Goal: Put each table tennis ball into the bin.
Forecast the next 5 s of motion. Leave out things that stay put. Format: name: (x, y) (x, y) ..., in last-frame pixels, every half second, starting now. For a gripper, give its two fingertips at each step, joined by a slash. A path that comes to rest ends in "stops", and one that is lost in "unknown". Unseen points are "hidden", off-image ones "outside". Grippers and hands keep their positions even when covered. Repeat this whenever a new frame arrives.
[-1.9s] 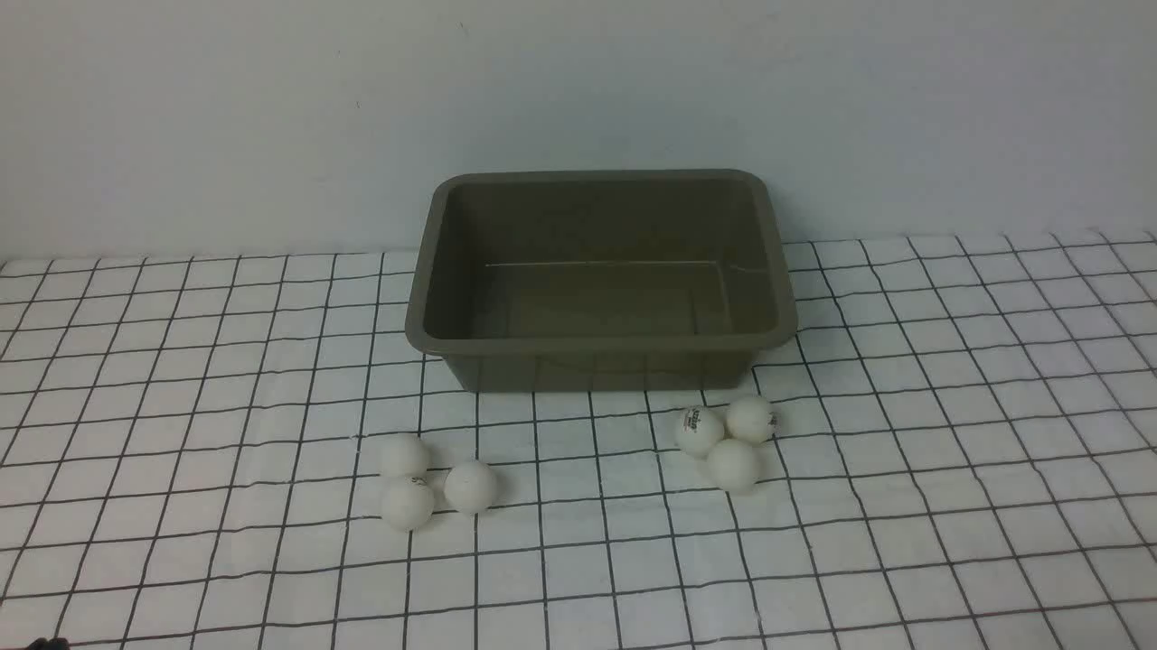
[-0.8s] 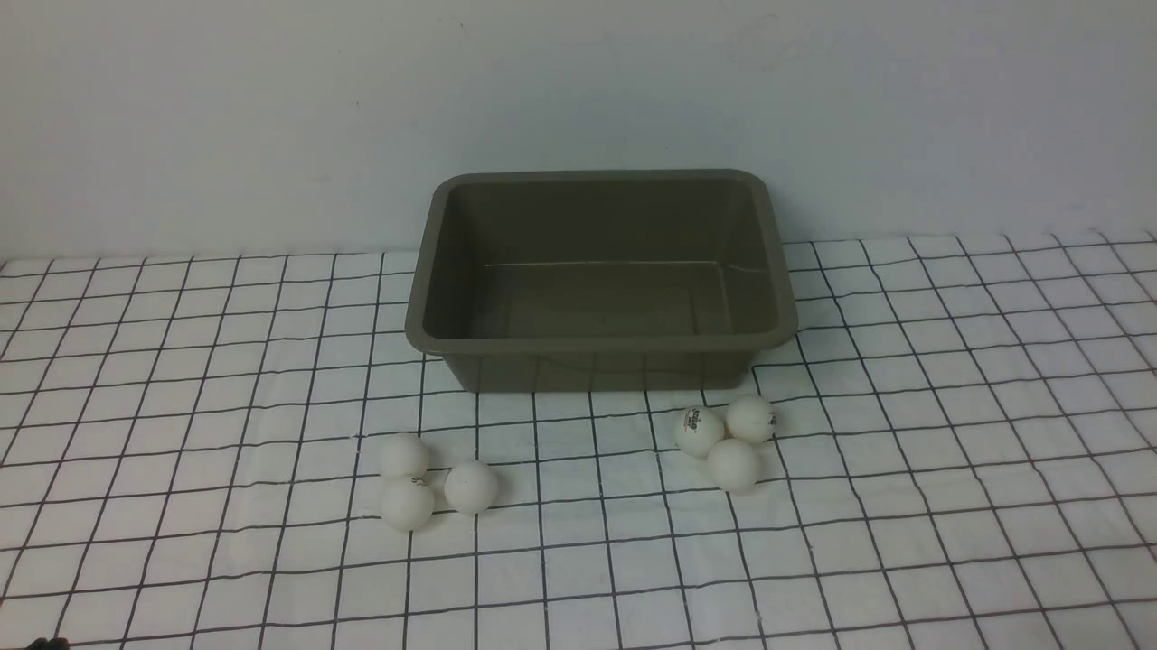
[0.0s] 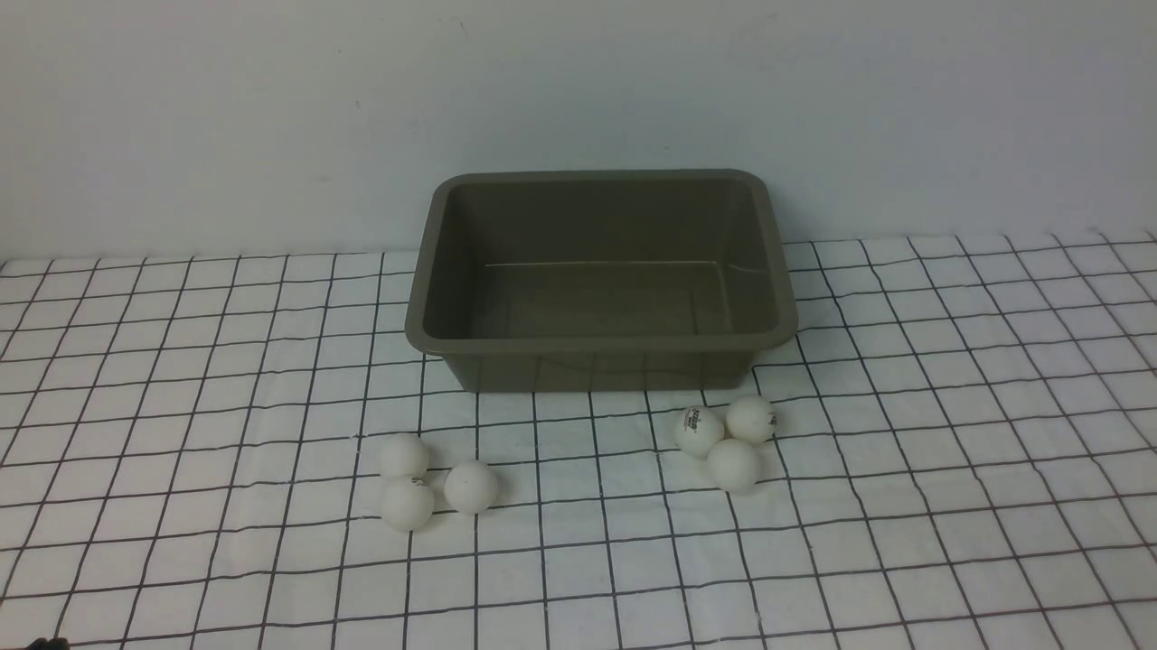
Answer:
robot's left gripper: outside (89, 590)/(89, 590) outside outside (244, 406)/(244, 406) (159, 456)/(159, 456) (185, 485)/(185, 485) (186, 476)/(186, 476) stops
robot's right gripper: outside outside outside (960, 335)/(960, 335) (744, 330)/(745, 330) (812, 447)/(813, 447) (745, 420)/(746, 420) (742, 440)/(752, 436) (712, 459)/(760, 443) (711, 485)/(774, 461) (717, 488)/(762, 470)

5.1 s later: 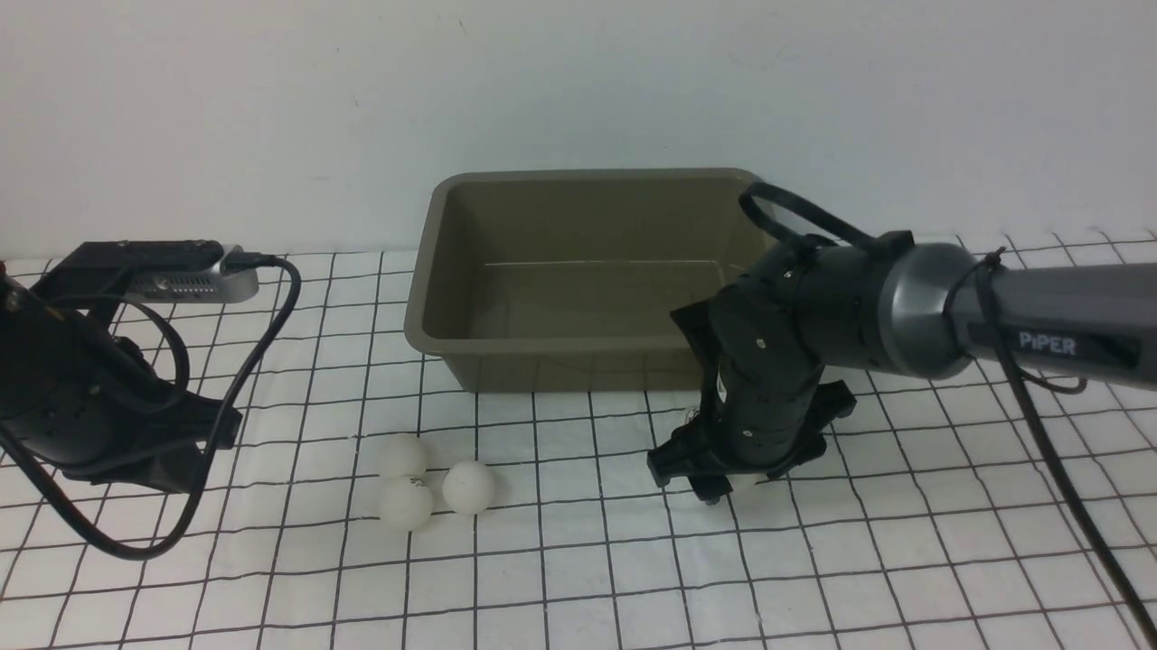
white table tennis ball: (732, 464) hidden hidden (662, 323) (624, 303) (595, 287) (586, 286) (596, 298) (601, 287) (616, 281) (631, 288)
robot's right gripper: (720, 492)/(765, 474) (677, 279)/(727, 261) (671, 254)/(715, 241) (662, 265)/(720, 246) (726, 204)/(792, 177) (804, 385)/(871, 355) (756, 441)/(816, 416) (752, 428)/(809, 402) (736, 420)/(793, 396) (735, 434)/(781, 414) (759, 442)/(803, 424)

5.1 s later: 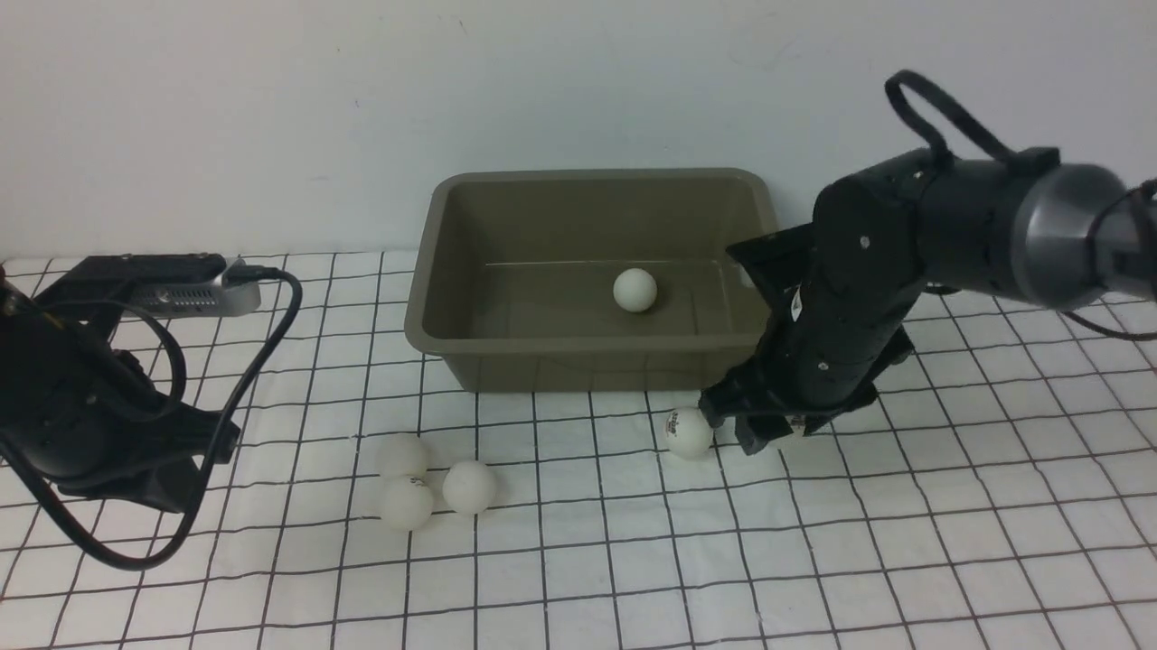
white table tennis ball: hidden hidden (665, 343) (629, 350) (618, 348) (638, 352) (656, 351) (652, 350) (639, 349) hidden hidden
robot's right gripper: (753, 441)/(798, 424) (682, 235)/(726, 217) (652, 278)/(706, 256) (676, 215)/(736, 190) (822, 381)/(893, 352) (700, 437)/(767, 420) (673, 430)/(734, 409) (674, 443)/(731, 419) (663, 439)/(716, 417) (654, 457)/(696, 439) (576, 310)/(623, 283)

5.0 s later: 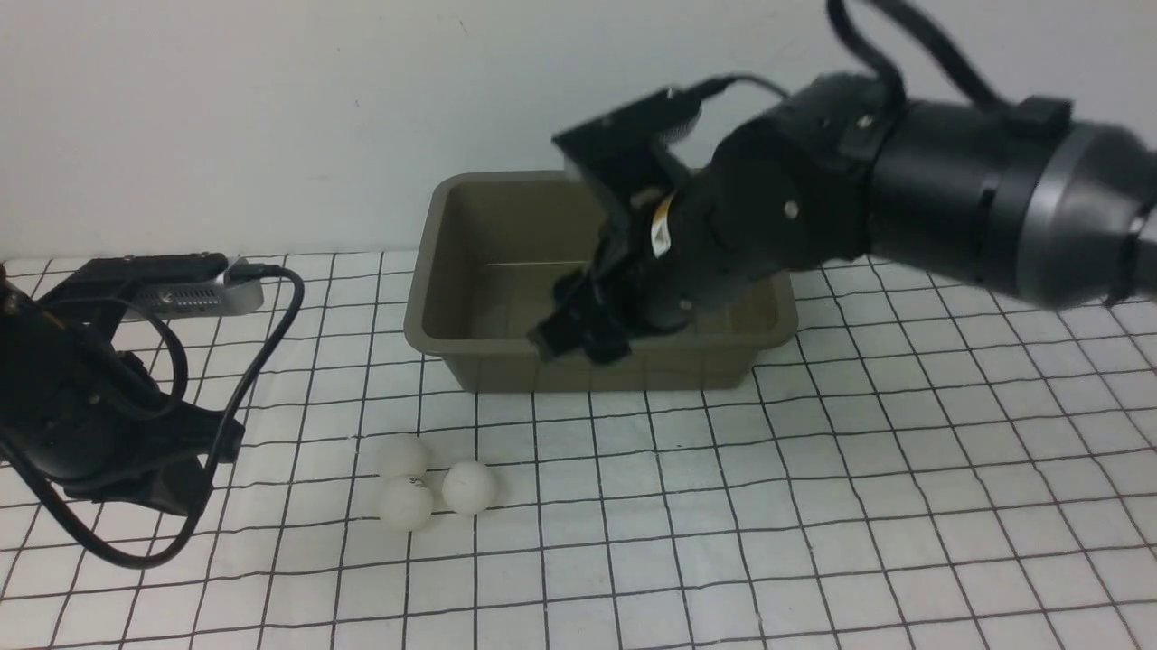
white table tennis ball: hidden (640, 302) (640, 302) (640, 302) (639, 301) (633, 296) (625, 288) stops
white table tennis ball: (407, 504) (407, 504) (407, 504) (407, 504) (407, 504) (407, 504) (399, 504) (376, 504) stops
robot's left gripper: (196, 498)/(196, 498) (231, 459)/(232, 459) (296, 397)/(346, 406) (377, 417)/(436, 442) (360, 419)/(422, 442) (360, 419)/(422, 441) (367, 455)/(424, 475) (376, 461)/(414, 474) (393, 397)/(430, 410) (422, 276)/(464, 294) (493, 273)/(539, 292)
robot's right gripper: (572, 338)/(618, 311) (684, 233)/(728, 217) (660, 259)/(702, 245) (657, 263)/(700, 249) (657, 290)/(699, 276) (650, 288)/(702, 269) (641, 132)/(701, 113) outside outside outside outside

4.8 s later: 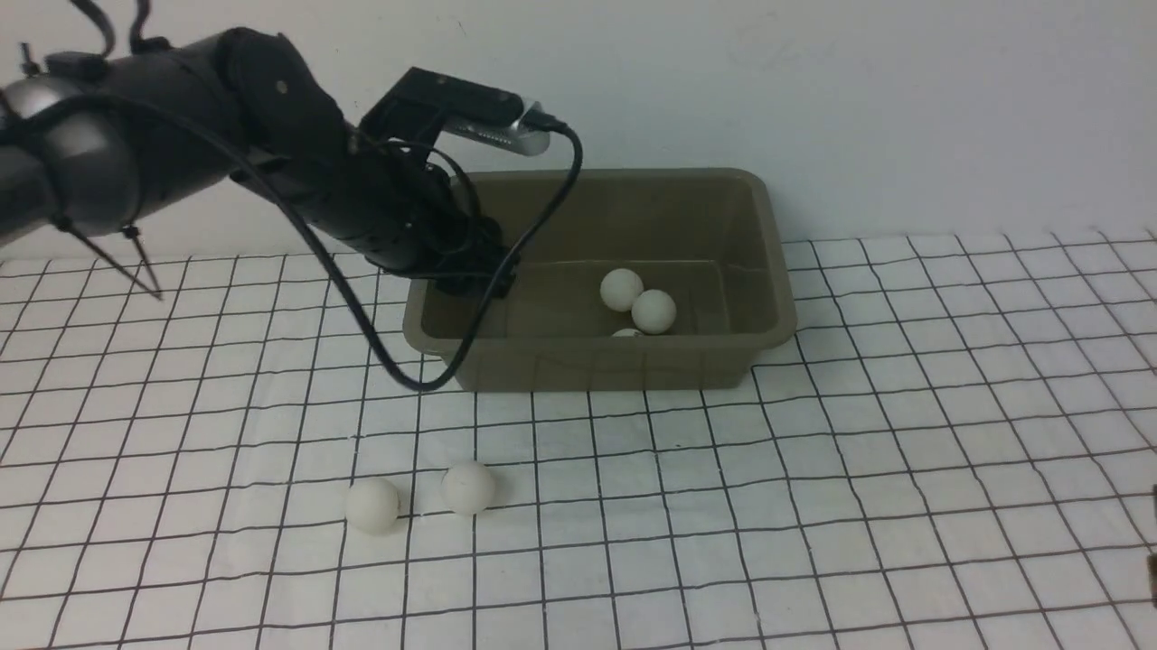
white table tennis ball: hidden (524, 325) (559, 300) (584, 294) (586, 302) (584, 311) (580, 323) (582, 334) (582, 330) stops
white table tennis ball: (374, 504) (374, 504) (374, 504) (374, 504) (374, 504) hidden hidden (386, 264) (463, 234) (506, 247) (528, 329)
robot's left gripper: (488, 266)/(526, 281) (483, 234)/(522, 257) (348, 361)/(389, 383) (339, 452)/(384, 479) (341, 471)/(393, 501) (350, 491)/(399, 520) (342, 506)/(376, 526) (380, 242)/(419, 261) (472, 236)/(506, 252) (503, 246)/(534, 264) (517, 240)/(560, 270)

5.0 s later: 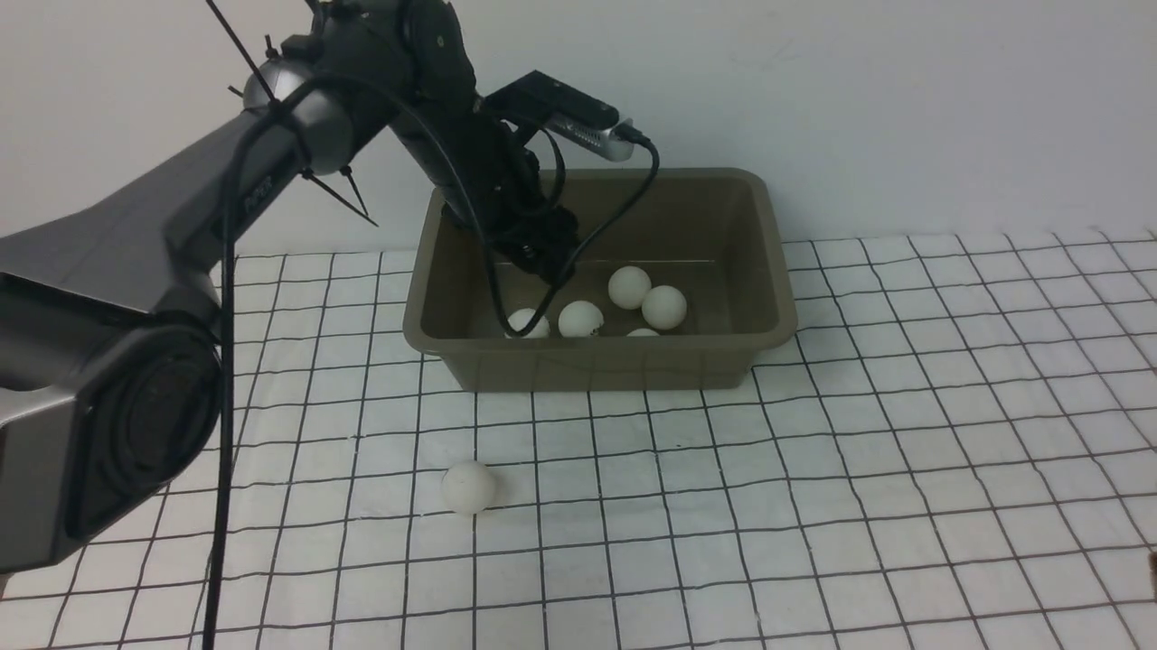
white table tennis ball: (528, 329) (546, 329) (546, 329) (546, 329) (546, 329) (546, 329) (546, 329) (546, 329) (547, 321) (556, 315) (559, 314)
robot's left gripper: (517, 240)/(560, 270) (472, 117)/(523, 140) (380, 443)/(428, 469) (442, 453)/(485, 477) (449, 448)/(494, 475) (449, 482)/(493, 507) (444, 462)/(479, 483) (506, 169)/(544, 191) (513, 271)/(557, 301) (519, 153)/(519, 153) (573, 92)/(573, 92)

